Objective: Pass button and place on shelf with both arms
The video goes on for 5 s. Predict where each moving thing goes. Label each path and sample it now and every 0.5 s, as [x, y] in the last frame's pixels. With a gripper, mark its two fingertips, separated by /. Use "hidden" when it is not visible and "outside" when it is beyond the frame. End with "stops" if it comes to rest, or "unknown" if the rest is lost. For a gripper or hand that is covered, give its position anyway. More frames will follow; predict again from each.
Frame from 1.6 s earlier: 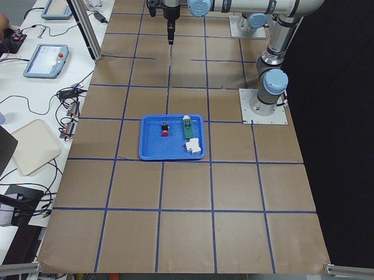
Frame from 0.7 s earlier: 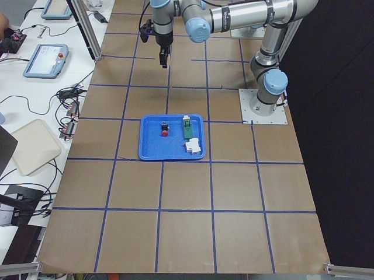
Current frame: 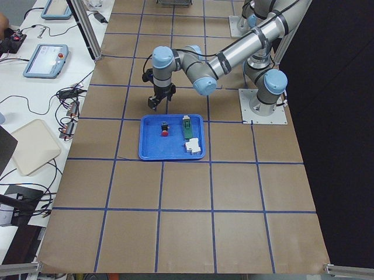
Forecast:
red and black push button: [165, 129] [165, 129] [164, 127] [163, 123] [158, 103] [153, 63] [155, 34] hidden hidden hidden hidden
black robot gripper: [154, 110]/[169, 100] [155, 123]/[171, 117] [156, 129]/[171, 126] [158, 124]/[167, 122] [155, 103]/[161, 101] [151, 64]/[155, 61] [153, 34]/[156, 32] outside outside outside outside

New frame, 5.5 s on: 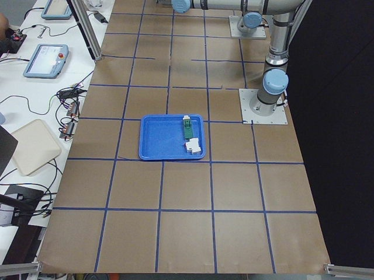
black robot gripper: outside outside outside outside outside [160, 20]/[176, 16] [162, 31]/[175, 24] [165, 42]/[173, 33] [168, 46]/[173, 38] [171, 46]/[174, 40] [175, 46]/[175, 42]

